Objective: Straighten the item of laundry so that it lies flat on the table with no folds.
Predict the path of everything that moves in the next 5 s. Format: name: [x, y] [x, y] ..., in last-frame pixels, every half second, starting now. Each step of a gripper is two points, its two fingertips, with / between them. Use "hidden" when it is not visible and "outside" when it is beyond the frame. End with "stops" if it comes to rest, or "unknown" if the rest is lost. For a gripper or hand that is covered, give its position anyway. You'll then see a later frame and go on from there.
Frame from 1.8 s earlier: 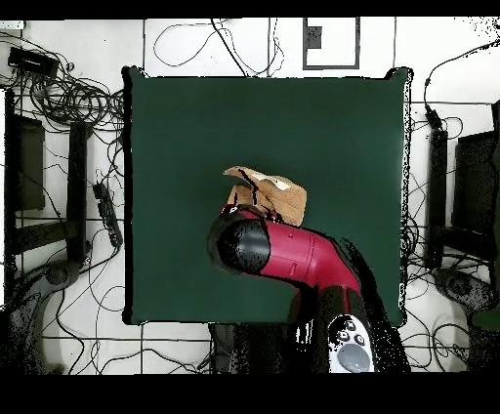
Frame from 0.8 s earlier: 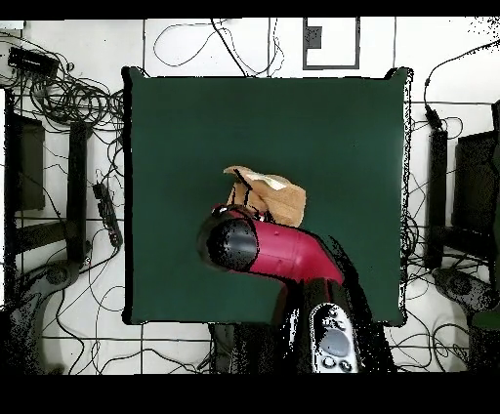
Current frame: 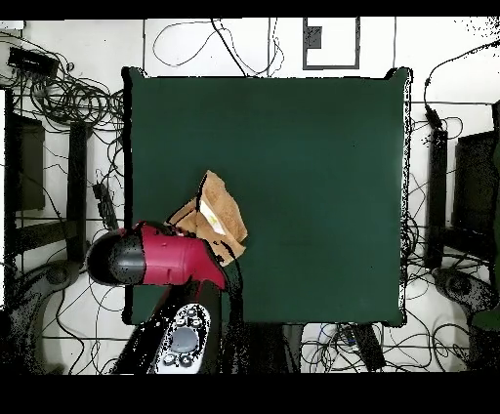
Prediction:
tan towel: [207, 221] [213, 212] [297, 210] [348, 203] [343, 193] [321, 192] [288, 193] [282, 190] [282, 188] [285, 186] [288, 181]
gripper: [173, 227]/[173, 227] [199, 218]/[199, 218] [330, 208]/[330, 208] [375, 209]/[375, 209] [361, 197]/[361, 197] [332, 197]/[332, 197] [296, 205]/[296, 205] [284, 199]/[284, 199] [284, 198]/[284, 198] [292, 201]/[292, 201] [286, 202]/[305, 204]

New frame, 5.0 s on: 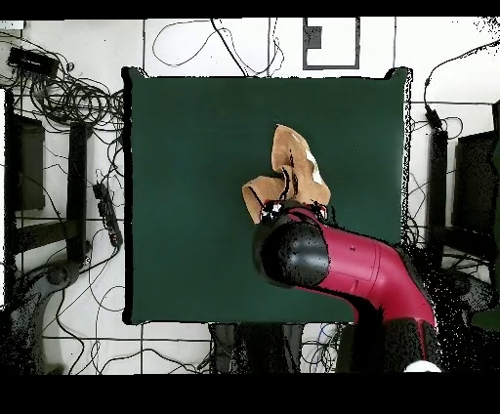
tan towel: [288, 181] [288, 181] [288, 181] [288, 181] [288, 182] [288, 183] [287, 182] [276, 179] [257, 174] [262, 170] [267, 169]
gripper: [286, 202]/[305, 204] [286, 200]/[305, 203] [283, 200]/[301, 202] [278, 190]/[294, 192] [275, 196]/[290, 198] [283, 195]/[285, 196] [285, 196]/[285, 196] [278, 192]/[278, 192] [255, 189]/[255, 189] [259, 184]/[259, 184] [262, 183]/[262, 183]

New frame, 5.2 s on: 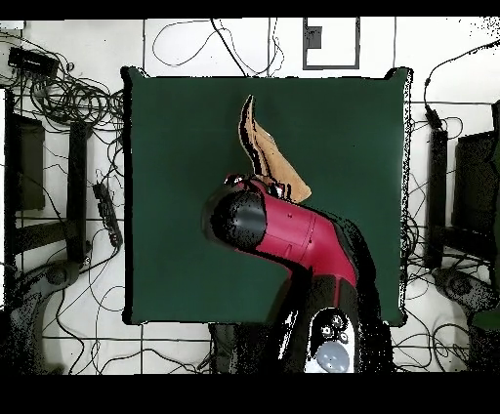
tan towel: [267, 169] [264, 170] [257, 176] [246, 185] [224, 200] [212, 206] [207, 207] stops
gripper: [261, 181]/[261, 181] [245, 184]/[245, 184] [241, 199]/[241, 199] [219, 211]/[219, 211] [173, 220]/[173, 220] [167, 226]/[167, 226] [177, 213]/[190, 224] [177, 212]/[189, 223] [176, 208]/[190, 219] [180, 193]/[196, 206] [247, 164]/[261, 179]

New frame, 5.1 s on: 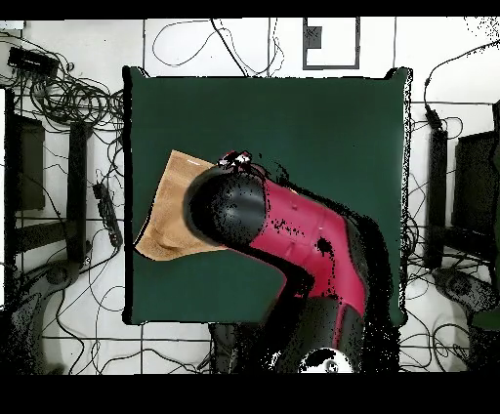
gripper: [247, 164]/[261, 179] [311, 163]/[324, 177] [323, 168]/[335, 181] [308, 169]/[321, 181] [300, 169]/[313, 180] [297, 169]/[309, 180] [287, 178]/[299, 188] [258, 186]/[271, 194] [229, 187]/[243, 196] [230, 193]/[243, 201] [248, 189]/[260, 198]

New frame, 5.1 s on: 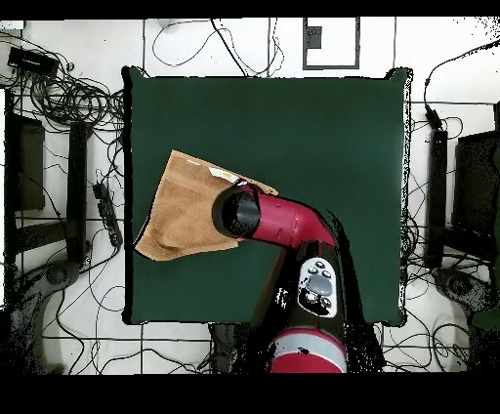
gripper: [252, 187]/[265, 197] [280, 173]/[292, 184] [310, 170]/[321, 183] [315, 176]/[325, 188] [290, 174]/[301, 185] [259, 174]/[271, 184] [249, 178]/[261, 188] [251, 180]/[262, 189] [250, 179]/[261, 189] [254, 181]/[258, 185] [255, 183]/[255, 183]

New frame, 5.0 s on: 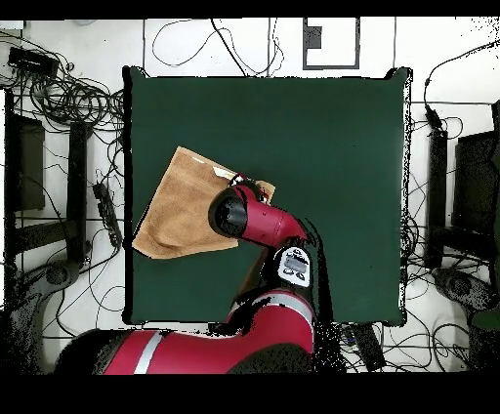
tan towel: [202, 206] [220, 196] [273, 184] [313, 173] [318, 169] stops
gripper: [255, 183]/[255, 183] [269, 182]/[269, 182] [339, 177]/[339, 177] [379, 153]/[379, 153] [364, 127]/[374, 136] [355, 119]/[368, 130] [350, 120]/[363, 130] [336, 122]/[350, 132] [318, 127]/[332, 136] [296, 146]/[311, 153] [282, 148]/[297, 155]

